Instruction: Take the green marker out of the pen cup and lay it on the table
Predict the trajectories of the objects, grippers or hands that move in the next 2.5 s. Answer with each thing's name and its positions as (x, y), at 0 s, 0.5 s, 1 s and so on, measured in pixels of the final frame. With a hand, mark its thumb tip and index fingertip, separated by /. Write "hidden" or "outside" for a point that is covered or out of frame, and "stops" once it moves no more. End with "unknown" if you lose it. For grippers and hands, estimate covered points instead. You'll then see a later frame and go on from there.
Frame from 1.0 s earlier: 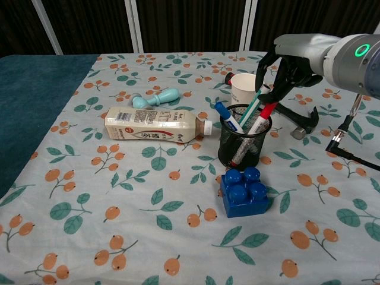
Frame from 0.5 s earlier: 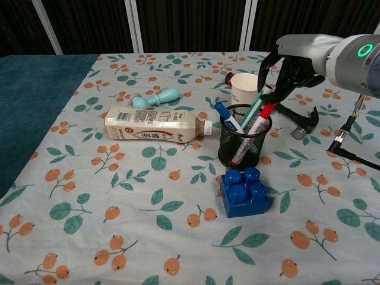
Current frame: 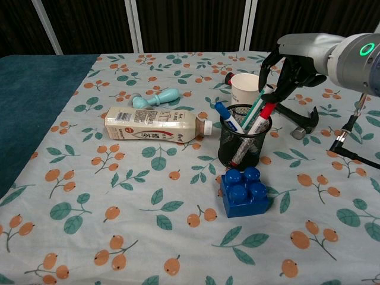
green marker with black cap: (247, 118) (260, 83) (293, 61) (331, 116) (334, 157) (333, 163)
black robot hand: (262, 97)/(261, 90) (277, 57)/(276, 51) (316, 31)/(314, 25) (357, 94)/(353, 87) (369, 121)/(361, 77) outside

